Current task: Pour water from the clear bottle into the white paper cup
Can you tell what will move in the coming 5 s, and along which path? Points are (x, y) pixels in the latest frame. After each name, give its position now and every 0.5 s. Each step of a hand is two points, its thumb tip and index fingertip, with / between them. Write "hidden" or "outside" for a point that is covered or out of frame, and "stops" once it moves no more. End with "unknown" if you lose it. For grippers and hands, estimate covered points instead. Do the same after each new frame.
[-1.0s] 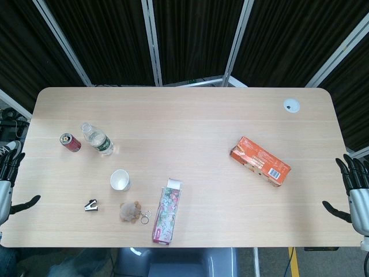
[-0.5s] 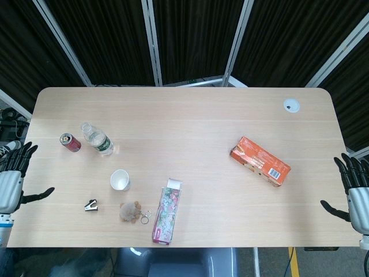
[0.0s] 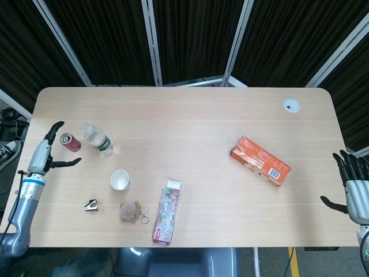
clear plastic water bottle: (99, 140) (99, 140) (100, 139) (101, 139) (104, 139) (103, 137) (101, 132) (86, 141) (76, 160) (76, 166) (84, 163)
left robot hand: (81, 159)/(64, 122) (96, 149)/(81, 116) (104, 146)/(91, 114) (112, 144)/(100, 113) (116, 143)/(107, 118) (113, 137)/(112, 132) (112, 133)/(112, 128) (99, 148)/(100, 141) (84, 168)/(87, 155) (80, 176)/(86, 160) (85, 173)/(92, 157)
right robot hand: (321, 197)/(333, 154) (321, 196)/(333, 154) (321, 195)/(332, 153) (321, 195)/(331, 153) (320, 196)/(331, 154) (320, 196)/(330, 154) (319, 196)/(330, 154) (320, 197)/(332, 154) (322, 197)/(335, 154) (324, 197)/(338, 154) (325, 197)/(341, 154)

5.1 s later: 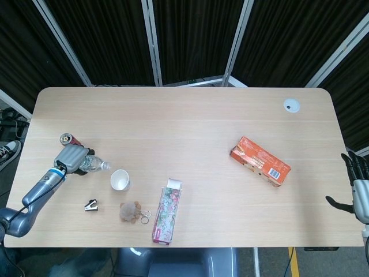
clear plastic water bottle: (85, 163) (86, 161) (85, 159) (84, 158) (85, 158) (92, 157) (99, 142) (107, 144) (111, 149) (110, 153) (108, 154)
left robot hand: (86, 173)/(93, 157) (88, 172)/(97, 158) (86, 170)/(97, 156) (84, 169)/(96, 155) (85, 169)/(96, 155) (97, 166)/(104, 149) (110, 145)/(111, 136) (118, 144)/(118, 138) (123, 152)/(121, 138) (119, 158)/(112, 128) (96, 159)/(86, 120)

